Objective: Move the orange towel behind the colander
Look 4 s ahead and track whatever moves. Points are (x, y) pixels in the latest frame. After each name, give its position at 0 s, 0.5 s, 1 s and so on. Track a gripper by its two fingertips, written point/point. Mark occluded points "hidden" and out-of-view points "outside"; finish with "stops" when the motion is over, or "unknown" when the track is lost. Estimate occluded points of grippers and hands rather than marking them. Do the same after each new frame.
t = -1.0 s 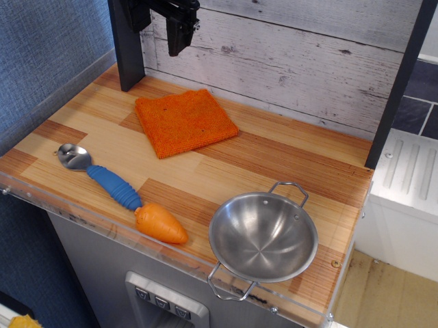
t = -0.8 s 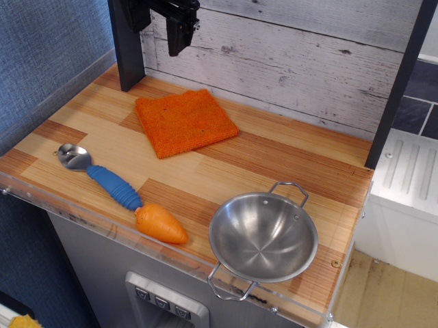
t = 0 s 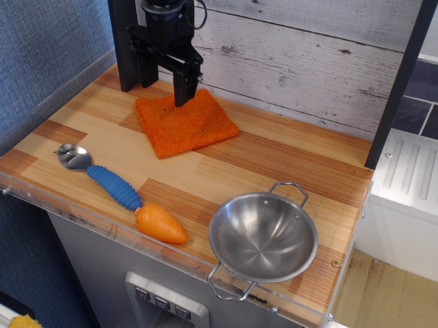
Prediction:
orange towel: (185, 122) (185, 122) (184, 122) (189, 123) (215, 131) (286, 157) (310, 167) (306, 165) (302, 164)
black robot gripper: (149, 85)/(181, 105) (156, 104)/(188, 124) (161, 122)/(192, 139) (166, 124)/(198, 142) (191, 131)/(224, 150) (261, 153)/(293, 180) (283, 162)/(315, 192) (277, 132)/(313, 161) (272, 101)/(311, 129)

